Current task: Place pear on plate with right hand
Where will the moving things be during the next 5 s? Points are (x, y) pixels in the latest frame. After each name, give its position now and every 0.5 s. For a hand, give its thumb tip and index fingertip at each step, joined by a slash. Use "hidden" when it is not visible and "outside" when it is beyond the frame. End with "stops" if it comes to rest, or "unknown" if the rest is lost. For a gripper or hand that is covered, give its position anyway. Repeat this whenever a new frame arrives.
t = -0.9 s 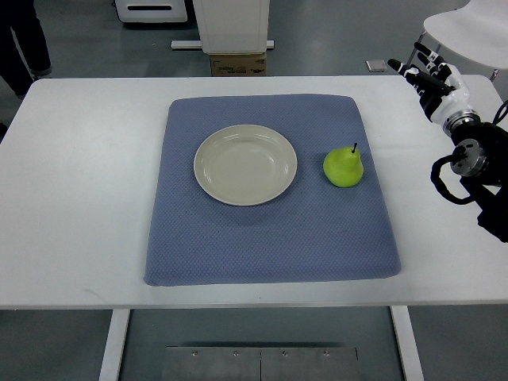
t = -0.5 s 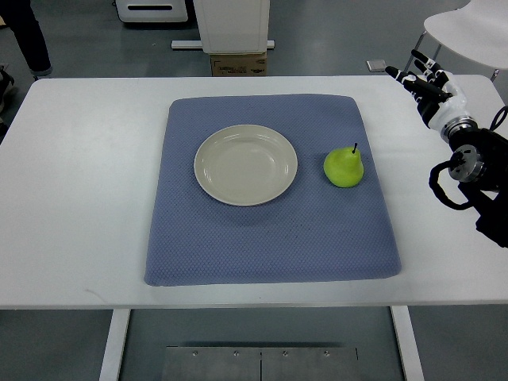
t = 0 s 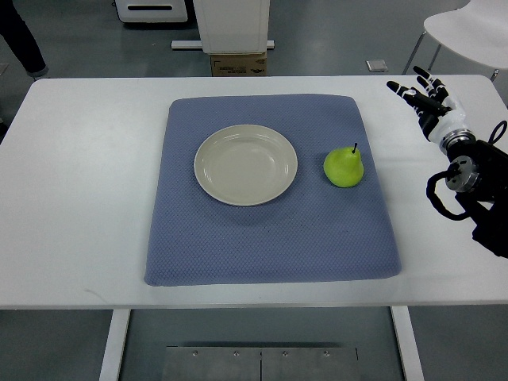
green pear: (344, 167) (344, 167) (344, 167) (344, 167) (344, 167) (344, 167) (344, 167) (344, 167) (344, 167) (343, 160) (344, 148)
black-and-white robot hand: (387, 83)/(414, 67) (382, 79)/(406, 62) (384, 89)/(405, 58) (388, 141)/(403, 90) (367, 176)/(377, 122) (337, 188)/(344, 136) (335, 190)/(343, 140) (335, 190)/(342, 143) (333, 188)/(340, 145) (331, 180)/(338, 140) (331, 168)/(341, 129)

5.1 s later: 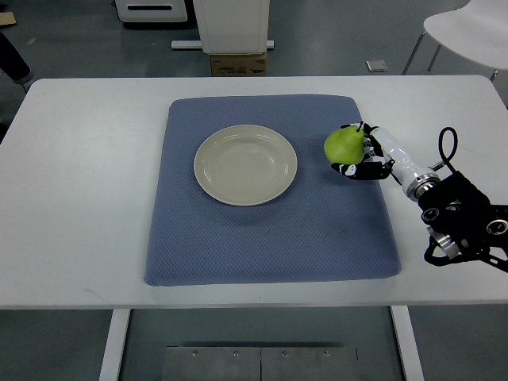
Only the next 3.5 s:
green pear: (344, 146) (341, 100) (251, 119) (246, 141) (246, 149) stops
black-and-white robot hand: (332, 166)/(341, 127) (328, 123)/(337, 81) (242, 143)/(243, 98) (237, 163)/(239, 121) (238, 171)/(238, 129) (245, 167)/(244, 123) (269, 146)/(277, 101) (292, 125)/(310, 79)

